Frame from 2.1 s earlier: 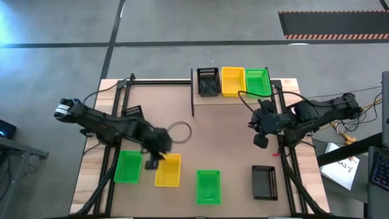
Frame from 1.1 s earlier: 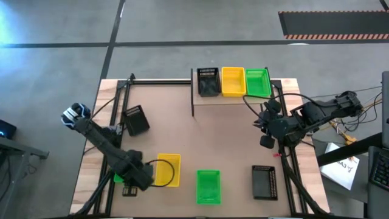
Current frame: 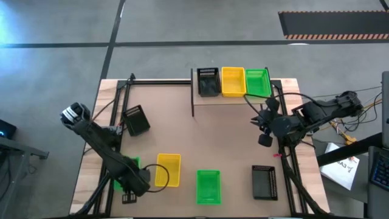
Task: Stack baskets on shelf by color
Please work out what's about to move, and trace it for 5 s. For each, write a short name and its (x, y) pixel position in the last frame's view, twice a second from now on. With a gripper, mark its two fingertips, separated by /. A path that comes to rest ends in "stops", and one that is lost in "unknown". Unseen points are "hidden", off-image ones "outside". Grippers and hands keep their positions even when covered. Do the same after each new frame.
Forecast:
green plastic basket: (126, 173) (168, 161) (212, 146) (226, 152) (230, 159) (232, 163) (237, 160) (240, 155) (243, 149) (258, 121) (248, 80)
robot's left gripper: (132, 188)/(132, 188) (163, 178)/(163, 178) (206, 154)/(206, 154) (215, 161)/(215, 161) (213, 166)/(213, 166) (212, 168)/(212, 168) (217, 159)/(217, 159) (221, 143)/(220, 146) (213, 137)/(209, 147) (199, 137)/(197, 147) (207, 139)/(206, 149)
robot's right gripper: (251, 122)/(251, 120) (265, 112)/(265, 110) (260, 129)/(260, 127) (246, 146)/(242, 138) (248, 146)/(241, 139) (248, 156)/(238, 153) (260, 155)/(252, 153) (263, 156)/(263, 156) (261, 155)/(261, 155) (262, 132)/(262, 132) (250, 97)/(250, 97)

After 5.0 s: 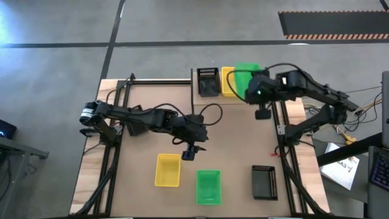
green plastic basket: (248, 80) (258, 75) (259, 78) (259, 81) stops
black plastic basket: (136, 120) (136, 120) (136, 120) (136, 120) (136, 120) (136, 120) (136, 120) (136, 120) (136, 120) (146, 119) (173, 99)
robot's left gripper: (207, 139)/(206, 149) (203, 140)/(201, 150) (201, 141)/(199, 150) (202, 140)/(200, 150) (203, 140)/(200, 150) (203, 137)/(201, 146) (171, 137)/(172, 145) (143, 128)/(147, 134) (136, 130)/(140, 135) (151, 131)/(151, 131) (173, 111)/(173, 111)
robot's right gripper: (250, 97)/(250, 97) (261, 86)/(261, 86) (263, 92)/(263, 92) (260, 91)/(260, 91) (262, 91)/(263, 84) (250, 106)/(252, 101) (244, 138)/(245, 137) (241, 140)/(241, 139) (240, 136)/(241, 135) (242, 134)/(243, 133) (249, 129)/(249, 127)

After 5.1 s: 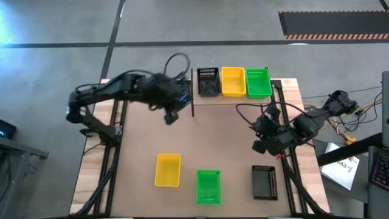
black plastic basket: (179, 94) (202, 82) (207, 73) (207, 73) (207, 75) (207, 76) (206, 77) (206, 77) (206, 77) stops
robot's left gripper: (181, 105)/(181, 105) (208, 95)/(208, 95) (210, 87)/(210, 87) (210, 91)/(210, 91) (209, 92)/(209, 92) (207, 90)/(207, 90) (206, 91)/(206, 91) (206, 91)/(206, 91) (206, 90)/(206, 90) (205, 90)/(205, 90) (202, 93)/(202, 93)

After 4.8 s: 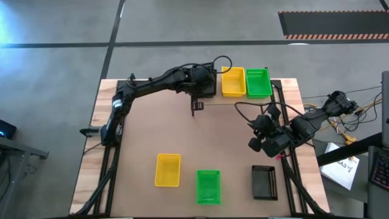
robot's left gripper: (202, 92)/(202, 92) (202, 93)/(202, 93) (204, 91)/(204, 93) (205, 89)/(205, 95) (206, 91)/(206, 96) (209, 92)/(209, 95) (211, 93)/(211, 93) (211, 93)/(211, 94) (211, 89)/(211, 95) (195, 88)/(196, 95) (175, 115)/(176, 121)
robot's right gripper: (248, 124)/(249, 123) (247, 125)/(248, 124) (247, 125)/(248, 124) (247, 125)/(248, 124) (247, 125)/(248, 124) (247, 125)/(248, 124) (247, 125)/(248, 124) (247, 125)/(248, 124) (247, 125)/(248, 124) (245, 132)/(246, 131) (219, 174)/(220, 167)

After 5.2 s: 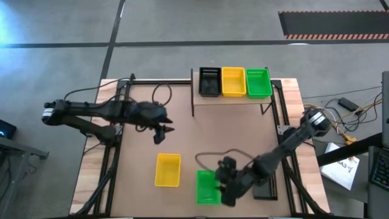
green plastic basket: (208, 187) (208, 187) (208, 187) (214, 173) (229, 127) (257, 88) (263, 76) (257, 77) (257, 80) stops
robot's left gripper: (173, 122)/(174, 128) (174, 137)/(175, 144) (175, 139)/(177, 146) (177, 140)/(178, 146) (186, 139)/(185, 147) (187, 134)/(187, 141) (190, 129)/(191, 136) (193, 127)/(194, 134) (193, 127)/(194, 134) (192, 127)/(193, 134) (175, 154)/(173, 160)
robot's right gripper: (214, 187)/(215, 180) (210, 213)/(209, 205) (209, 205)/(209, 198) (214, 190)/(214, 190) (228, 147)/(228, 147) (256, 106)/(256, 106) (265, 89)/(265, 89) (260, 91)/(260, 91) (258, 91)/(258, 88) (258, 90)/(260, 83) (240, 120)/(243, 114)

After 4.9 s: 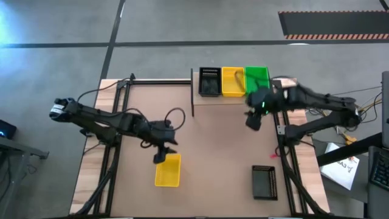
yellow plastic basket: (168, 170) (168, 170) (168, 170) (169, 168) (184, 164) (203, 131) (222, 99) (231, 78) stops
robot's left gripper: (178, 144)/(177, 151) (163, 174)/(162, 181) (166, 185)/(164, 192) (171, 182)/(171, 185) (189, 178)/(189, 178) (214, 150)/(214, 150) (237, 111)/(237, 111) (234, 90)/(234, 90) (234, 91)/(234, 91) (236, 87)/(236, 87) (235, 90)/(235, 90)
robot's right gripper: (244, 112)/(247, 106) (234, 141)/(237, 134) (231, 157)/(234, 150) (238, 170)/(241, 163) (249, 183)/(251, 176) (253, 186)/(255, 178) (252, 175)/(255, 169) (246, 165)/(248, 162) (245, 163)/(246, 162) stops

